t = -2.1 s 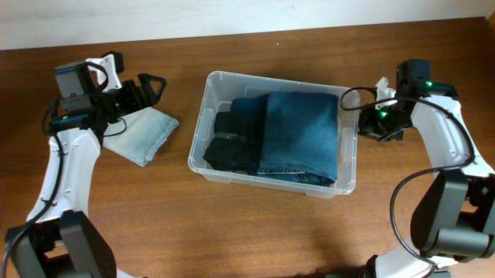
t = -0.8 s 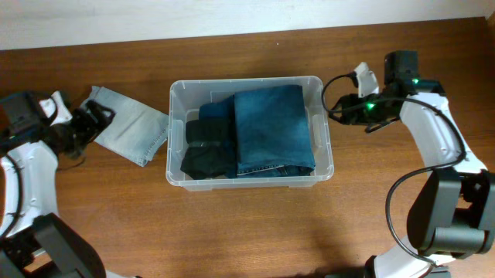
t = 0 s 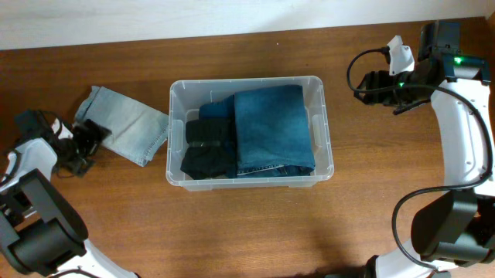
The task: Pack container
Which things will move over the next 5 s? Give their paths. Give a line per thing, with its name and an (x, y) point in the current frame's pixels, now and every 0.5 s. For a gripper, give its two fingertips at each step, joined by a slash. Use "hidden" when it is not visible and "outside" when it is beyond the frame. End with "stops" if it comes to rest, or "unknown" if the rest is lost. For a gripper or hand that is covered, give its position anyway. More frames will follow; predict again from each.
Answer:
folded light blue jeans: (126, 125) (127, 124) (126, 122) (121, 111) (139, 87) (182, 110) (226, 134) (221, 131) (219, 129) stops
robot's left gripper: (95, 157)/(111, 130) (108, 148)/(124, 125) (118, 140)/(120, 137) (97, 107)/(99, 105) (154, 98)/(157, 98) (212, 134)/(215, 135) (209, 133)/(212, 134) (188, 118)/(209, 125) (184, 108)/(208, 116) (210, 120)/(214, 121) (219, 139)/(222, 140)

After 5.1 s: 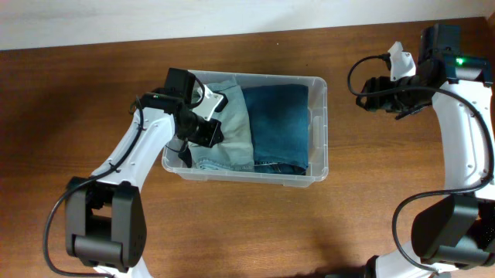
robot's left gripper: (219, 137)/(222, 138) (194, 128)/(206, 132) (189, 148)/(199, 150) (191, 153)/(202, 155) (188, 148)/(205, 151) (193, 154)/(207, 157) (186, 97)/(209, 102) (203, 98)/(224, 103) (201, 115)/(219, 118) (199, 118)/(219, 122) (129, 76)/(171, 76)
robot's right gripper: (357, 102)/(381, 104) (358, 102)/(382, 104) (358, 102)/(382, 104) (358, 102)/(382, 104) (358, 103)/(382, 105) (358, 103)/(382, 105) (358, 103)/(382, 106) (358, 104)/(382, 106) (358, 104)/(382, 106) (358, 104)/(382, 107) (339, 85)/(376, 81)

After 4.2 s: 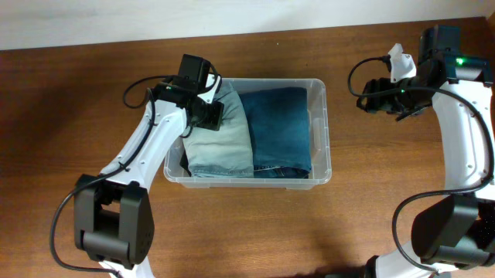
robot's left gripper: (202, 117)/(220, 121) (184, 110)/(218, 118) (97, 86)/(139, 80) (79, 108)/(123, 98) (82, 159)/(128, 148) (92, 186)/(137, 175) stops
robot's right gripper: (358, 104)/(382, 106) (353, 102)/(386, 104) (339, 87)/(376, 83) (353, 91)/(397, 86) (358, 148)/(403, 141) (355, 147)/(400, 141) (353, 147)/(397, 141) (368, 196)/(419, 188) (352, 163)/(397, 155) (344, 166)/(384, 160) (344, 166)/(385, 160)

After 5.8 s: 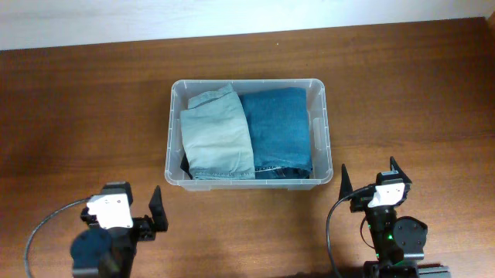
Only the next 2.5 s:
robot's left gripper: (112, 189)/(157, 186) (111, 173)/(156, 171) (120, 183)/(162, 179) stops

